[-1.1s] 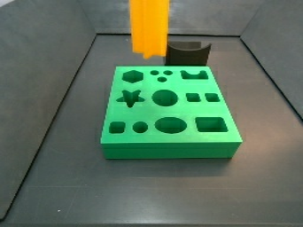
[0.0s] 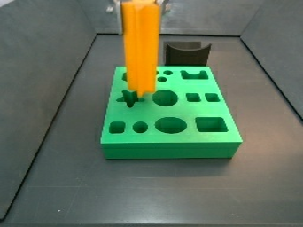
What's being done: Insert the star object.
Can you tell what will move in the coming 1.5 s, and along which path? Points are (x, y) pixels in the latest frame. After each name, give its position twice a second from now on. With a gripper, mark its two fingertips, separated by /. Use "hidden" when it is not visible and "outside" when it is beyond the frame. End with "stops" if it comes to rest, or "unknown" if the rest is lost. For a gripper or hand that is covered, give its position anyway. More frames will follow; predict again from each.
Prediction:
orange star peg: (141, 48) (135, 59) (118, 59) (125, 60)
robot gripper: (121, 33)/(159, 33) (116, 45)/(153, 44) (98, 47)/(135, 45) (106, 48)/(142, 45)

